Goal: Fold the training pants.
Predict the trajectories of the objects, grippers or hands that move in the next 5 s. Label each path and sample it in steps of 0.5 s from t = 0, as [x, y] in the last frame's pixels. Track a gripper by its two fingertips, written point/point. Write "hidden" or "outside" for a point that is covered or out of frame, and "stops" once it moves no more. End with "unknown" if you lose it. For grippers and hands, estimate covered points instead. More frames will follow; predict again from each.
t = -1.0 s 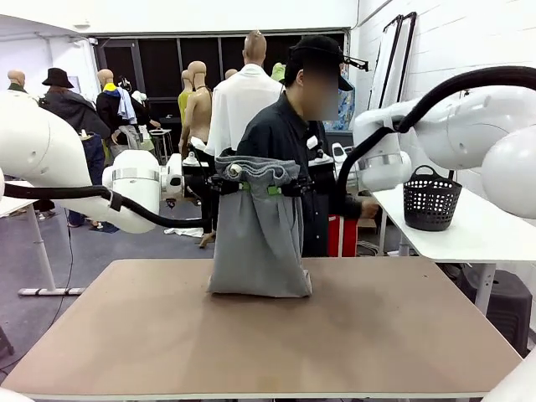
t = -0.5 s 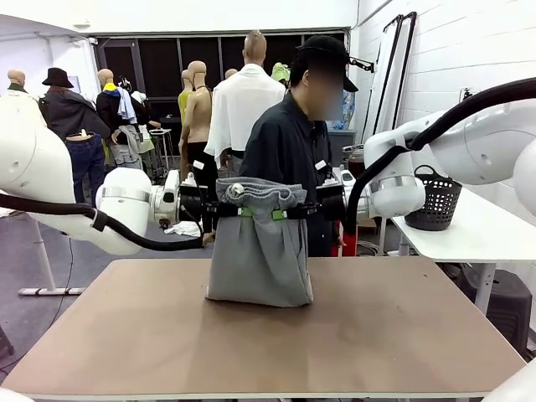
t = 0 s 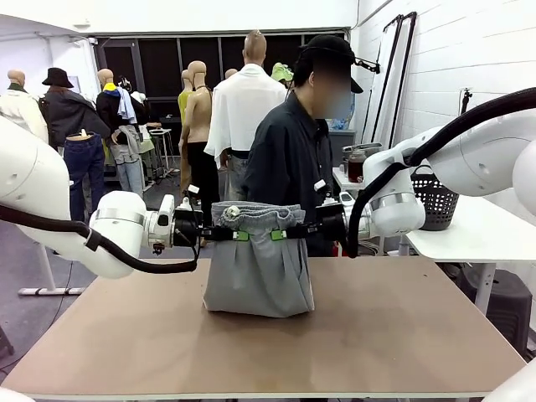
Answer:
gray training pants: [259, 261] [259, 264] [259, 276] [259, 292] [260, 292] [260, 291] [260, 288] [260, 290] stops
robot's left gripper: [249, 236]/[249, 236] [250, 236]/[250, 236] [247, 254]/[247, 255] [245, 274]/[245, 275] [249, 273]/[248, 274] [249, 271]/[249, 272] [252, 264]/[251, 265] [252, 269]/[252, 270] [253, 270]/[253, 271] [254, 273]/[254, 274] [255, 275]/[255, 277]
robot's right gripper: [272, 235]/[272, 235] [272, 235]/[272, 235] [272, 253]/[272, 252] [271, 272]/[271, 271] [271, 271]/[271, 270] [271, 270]/[271, 269] [273, 264]/[272, 263] [273, 269]/[272, 268] [272, 269]/[272, 268] [274, 272]/[273, 270] [274, 275]/[274, 273]

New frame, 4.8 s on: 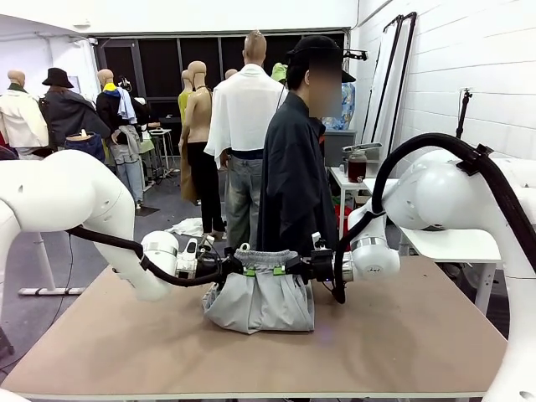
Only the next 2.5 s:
robot's left gripper: [255, 275]/[255, 276] [255, 275]/[254, 277] [255, 274]/[255, 275] [255, 274]/[254, 275] [249, 266]/[245, 276] [239, 257]/[233, 275]
robot's right gripper: [274, 274]/[274, 272] [274, 275]/[273, 274] [274, 275]/[274, 273] [274, 274]/[273, 272] [283, 275]/[279, 267] [303, 269]/[295, 253]

